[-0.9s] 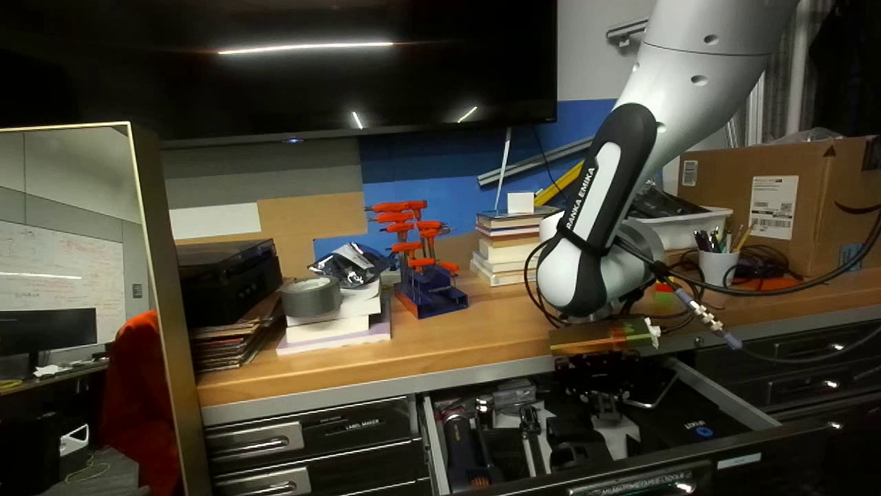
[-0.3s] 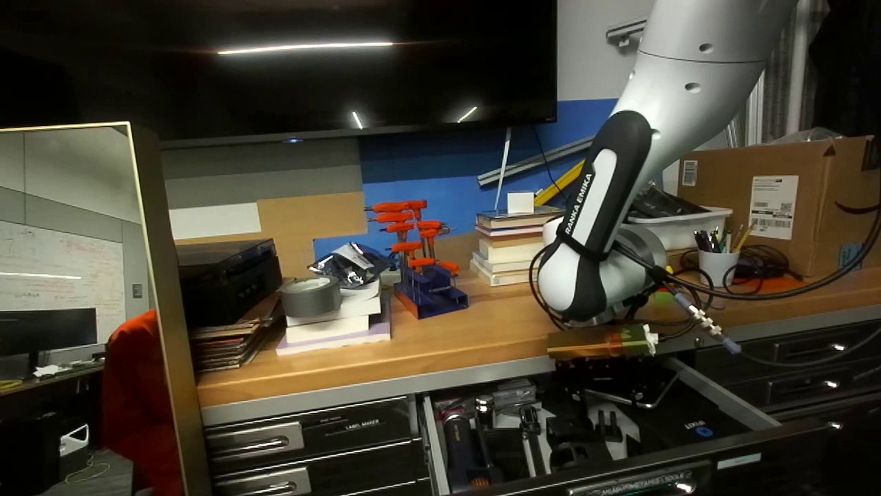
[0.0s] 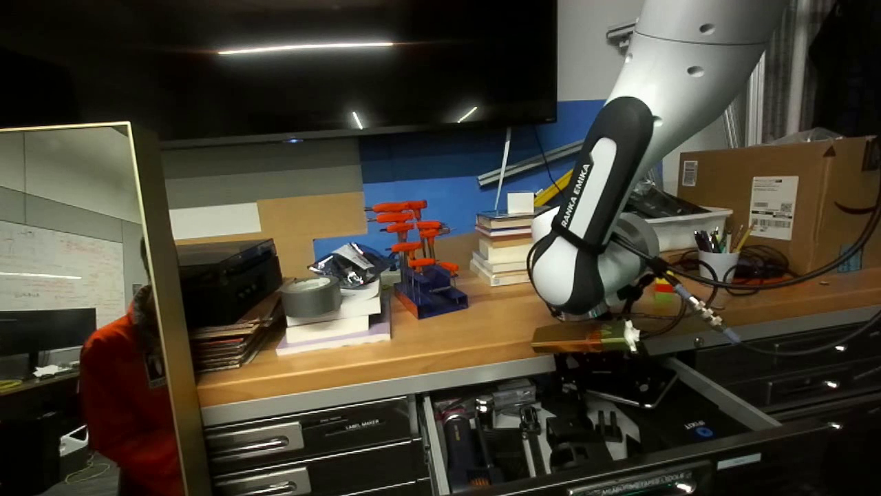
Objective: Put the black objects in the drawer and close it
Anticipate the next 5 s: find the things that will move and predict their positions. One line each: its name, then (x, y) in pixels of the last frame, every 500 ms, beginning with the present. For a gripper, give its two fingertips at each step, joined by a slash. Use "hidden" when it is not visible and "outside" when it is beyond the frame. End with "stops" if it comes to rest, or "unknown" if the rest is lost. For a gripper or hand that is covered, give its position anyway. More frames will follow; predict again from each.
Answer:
black tool drawer: (608, 431) (608, 431) (608, 431) (608, 431) (600, 428) (590, 422) (580, 415) (570, 408) (569, 406) (569, 406) (562, 401)
gripper: (640, 401)/(588, 399) (646, 414)/(594, 405) (652, 481)/(600, 455) outside/(581, 454) (600, 482)/(566, 435) (561, 447)/(530, 407) (548, 422)/(515, 389) (589, 407)/(549, 380) (638, 433)/(590, 412) (658, 490)/(610, 469) outside/(584, 478)

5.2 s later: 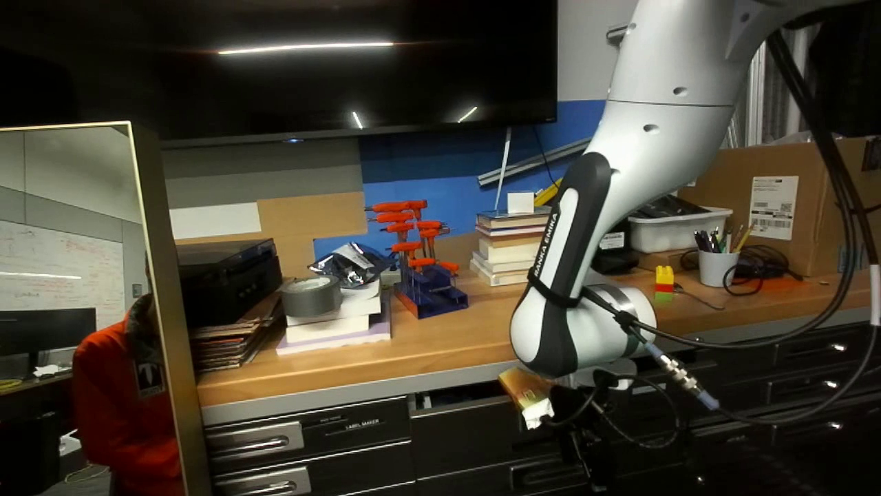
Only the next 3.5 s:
gripper: outside/(570, 467) (566, 482)/(543, 448) (572, 485)/(546, 452) (662, 447)/(616, 429) (741, 369)/(670, 372) (781, 266)/(700, 284) (806, 192)/(728, 216) (829, 175)/(770, 189)

